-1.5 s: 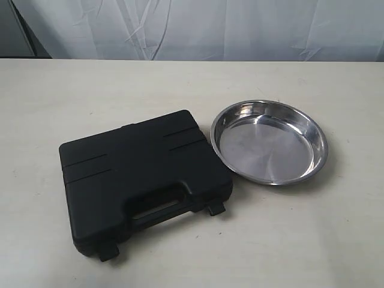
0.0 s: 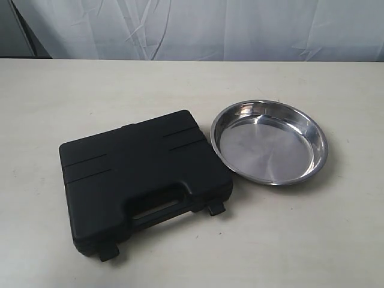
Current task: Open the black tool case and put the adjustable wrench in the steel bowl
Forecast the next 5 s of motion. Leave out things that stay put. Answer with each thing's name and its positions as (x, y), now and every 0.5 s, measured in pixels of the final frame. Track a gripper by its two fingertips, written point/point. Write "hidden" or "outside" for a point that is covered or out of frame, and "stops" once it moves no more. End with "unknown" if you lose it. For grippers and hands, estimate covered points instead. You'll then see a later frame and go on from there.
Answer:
black tool case: (144, 180) (144, 180) (144, 180) (144, 180) (144, 180) (144, 180) (145, 179) (142, 174) (135, 163) (124, 137) (126, 127)
black-handled adjustable wrench: hidden hidden hidden hidden hidden hidden hidden hidden (152, 170) (142, 166) (142, 160)
robot's right gripper: outside (271, 72)/(271, 72) (176, 172)/(176, 172) (157, 222)/(160, 191) (168, 229)/(169, 204) (168, 221)/(169, 196) (170, 223)/(170, 207) (152, 214)/(152, 202) (135, 105)/(135, 96) (124, 67)/(123, 56) (134, 50)/(134, 39)

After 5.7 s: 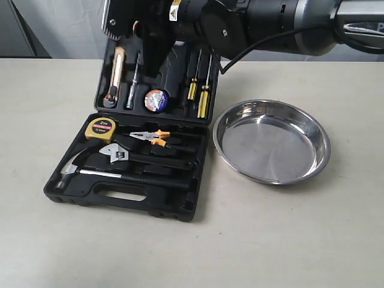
black tool case: (139, 129) (143, 142) (143, 142) (143, 142) (143, 142) (143, 142) (146, 141) (150, 141) (156, 142) stops
black-handled adjustable wrench: (146, 158) (146, 158) (146, 158) (146, 158) (146, 158) (146, 158) (151, 158) (157, 158) (162, 157) (162, 146) (180, 111)
round steel bowl: (271, 142) (271, 142) (271, 142) (271, 142) (271, 142) (271, 142) (271, 142) (272, 142) (280, 142) stops
robot's right gripper: (135, 27)/(138, 13) (118, 117)/(119, 117) (94, 199)/(94, 198) (161, 114)/(162, 114) (133, 154)/(133, 154) (133, 163)/(140, 144) (139, 171)/(143, 158) (151, 168)/(155, 157) (154, 168)/(157, 157) (147, 150)/(151, 139) (164, 116)/(171, 106)

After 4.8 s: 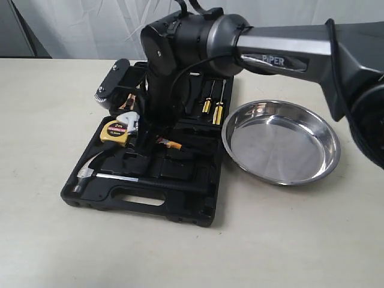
black-handled adjustable wrench: (164, 136) (209, 109) (260, 122) (280, 135) (278, 151) stops
robot's right gripper: (154, 142)/(159, 131) (227, 103)/(237, 96) (272, 129)/(281, 123) (267, 125)/(280, 116) (291, 81)/(291, 81) (334, 171)/(335, 171) (372, 147)/(372, 147) outside outside stops

